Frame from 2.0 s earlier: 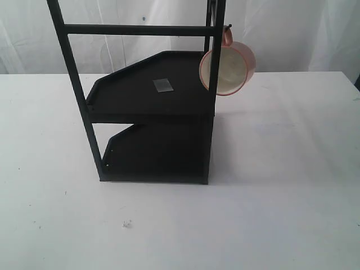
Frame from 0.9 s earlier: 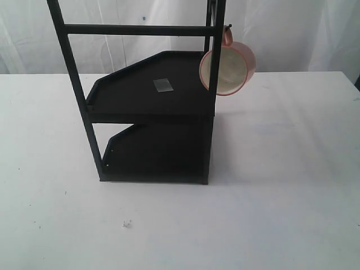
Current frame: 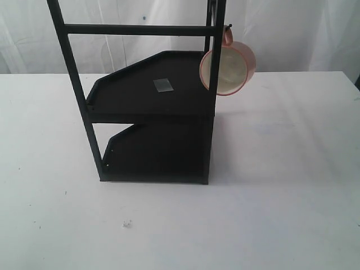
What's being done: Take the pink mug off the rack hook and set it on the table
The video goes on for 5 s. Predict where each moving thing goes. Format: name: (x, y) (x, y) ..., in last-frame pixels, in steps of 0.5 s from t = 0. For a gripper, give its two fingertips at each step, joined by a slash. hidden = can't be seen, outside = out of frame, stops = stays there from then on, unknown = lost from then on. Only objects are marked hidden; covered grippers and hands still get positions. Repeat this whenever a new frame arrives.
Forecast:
robot's right gripper: outside outside (301, 105)/(332, 91) (303, 85)/(336, 74) (277, 100)/(307, 87) (266, 94)/(296, 82) (274, 90)/(305, 75) (276, 94)/(307, 83) (244, 99)/(271, 86) (244, 71)/(271, 60) (238, 72)/(264, 62)

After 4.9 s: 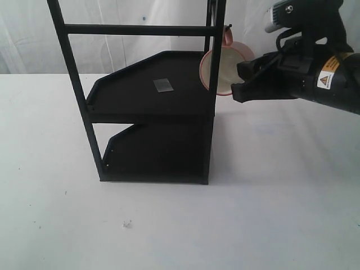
robot's right gripper: (240, 71)/(266, 61) (225, 75)/(249, 65) (223, 72)/(247, 62) (240, 73)/(265, 64) (249, 62)/(274, 54) (248, 51)/(273, 43) (244, 55)/(269, 46) (243, 61)/(267, 52) (240, 65)/(263, 56) (238, 62)/(261, 54) (232, 64)/(255, 56)

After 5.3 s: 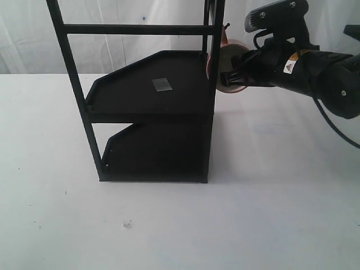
pink mug: (229, 64) (228, 63) (226, 62) (230, 58) (233, 53) (244, 53) (256, 57) (269, 79) (278, 106) (284, 133) (292, 141)
robot's right gripper: (232, 64)/(254, 57) (241, 58)/(245, 57) (241, 57)/(246, 56) (243, 53)/(247, 52) (249, 47)/(254, 45) (265, 41)/(269, 40) (272, 54)/(276, 53) (289, 78)/(293, 77) (292, 107)/(297, 105) (297, 129)/(302, 128) (305, 142)/(310, 140)

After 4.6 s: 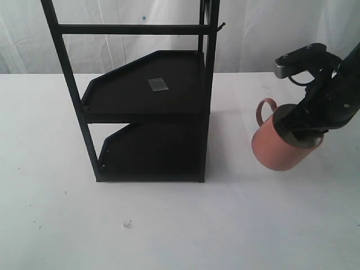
pink mug: (286, 136) (294, 142) (299, 171) (306, 199) (305, 221) (300, 230) stops
robot's right gripper: (300, 135)/(304, 134) (308, 141)/(312, 139) (324, 165)/(329, 163) (324, 194)/(329, 192) (321, 218)/(325, 215) (316, 223)/(320, 221) (313, 229)/(317, 227) (305, 216)/(325, 203) (323, 183)/(348, 170) outside outside

